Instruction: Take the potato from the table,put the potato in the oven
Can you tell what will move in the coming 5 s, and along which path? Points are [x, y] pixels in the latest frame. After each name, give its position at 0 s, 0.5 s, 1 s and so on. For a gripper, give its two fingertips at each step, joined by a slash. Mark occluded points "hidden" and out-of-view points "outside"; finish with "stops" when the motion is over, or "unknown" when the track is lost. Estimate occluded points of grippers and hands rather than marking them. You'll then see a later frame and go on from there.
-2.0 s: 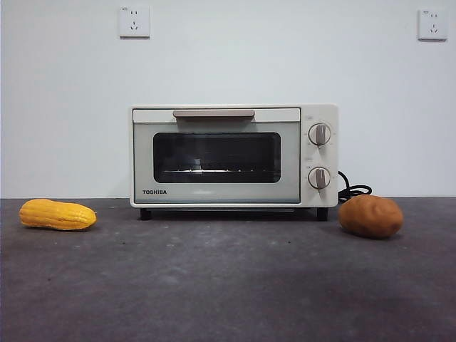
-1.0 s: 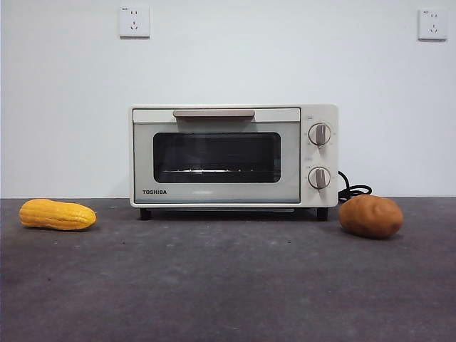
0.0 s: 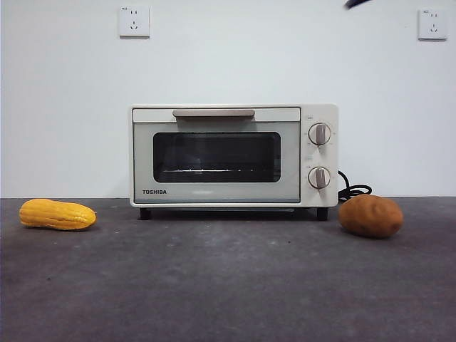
toaster oven door: [217, 155] [217, 155] [217, 155] [217, 155] [217, 155] [217, 155] [217, 155] [215, 157] [213, 160] [212, 165] [211, 173]
left gripper: outside outside outside [104, 53]/[107, 51] [181, 63]/[184, 60] [193, 109]/[196, 108] [187, 110]/[190, 109] [191, 118]/[194, 116] [198, 128]/[201, 127] [196, 139]/[201, 138] [195, 161]/[199, 159]
right gripper: [325, 0]/[346, 7] [286, 13]/[312, 44] [269, 34]/[304, 71] [280, 34]/[317, 70] outside outside outside outside outside outside outside

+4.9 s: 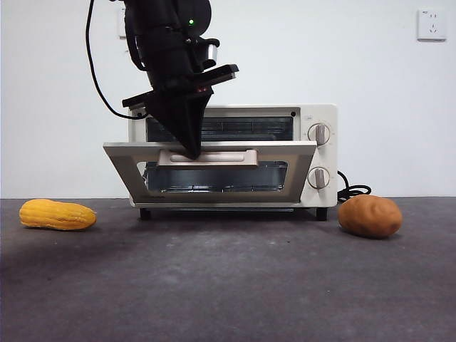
brown potato: [370, 217] [370, 217] [370, 217] [370, 217] [370, 217] [370, 217] [368, 216] [368, 217] [349, 77] [243, 73] [233, 127]
toaster oven door: [211, 172] [210, 177] [210, 202] [209, 207] stops
left gripper: [195, 158]/[199, 157] [196, 171]/[201, 169] [186, 199]/[190, 199] [198, 133]/[203, 132] outside outside outside outside outside outside outside
right gripper: outside outside outside outside [343, 120]/[403, 122] [347, 172]/[403, 171] [333, 220]/[388, 221] [345, 226]/[390, 222] [323, 79]/[373, 83] [219, 72]/[262, 89] [210, 126]/[250, 140]

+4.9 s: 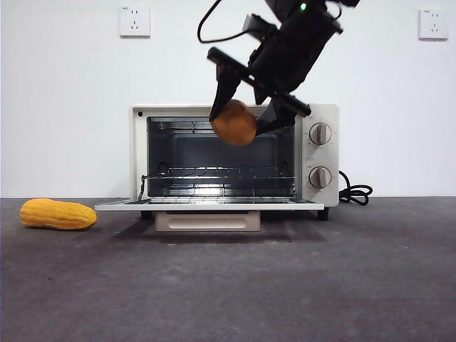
brown potato: [233, 123] [231, 145] [231, 154] [231, 155] [228, 158] [223, 159] stops
left gripper: outside outside outside outside outside outside outside outside [49, 75]/[56, 72] [59, 150]/[66, 148] [69, 218]/[75, 216]
right gripper: [210, 120]/[252, 135] [210, 146]/[246, 157] [211, 155]/[246, 165] [211, 156]/[246, 165] [199, 152]/[245, 167] [192, 157]/[243, 169] [212, 121]/[268, 125] outside outside outside outside

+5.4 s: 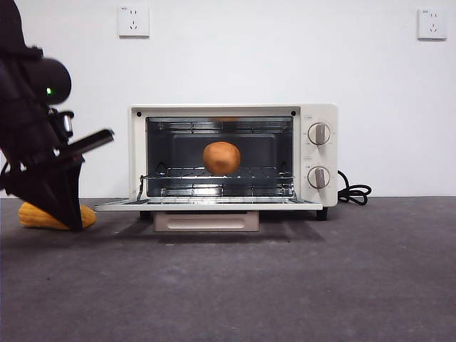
brown potato: [222, 159] [222, 159] [222, 159] [223, 156] [224, 150] [224, 149] [224, 152] stops
toaster oven door: [209, 207] [210, 207] [210, 206] [212, 199] [214, 174] [215, 158] stops
left gripper: [76, 232]/[81, 229] [94, 235]/[98, 232] [99, 228]/[103, 226] [103, 217]/[107, 215] [117, 173]/[120, 171] [134, 134]/[137, 132] [135, 122]/[138, 120] [136, 118]/[139, 115] [130, 107]/[133, 105] [117, 45]/[121, 42] outside

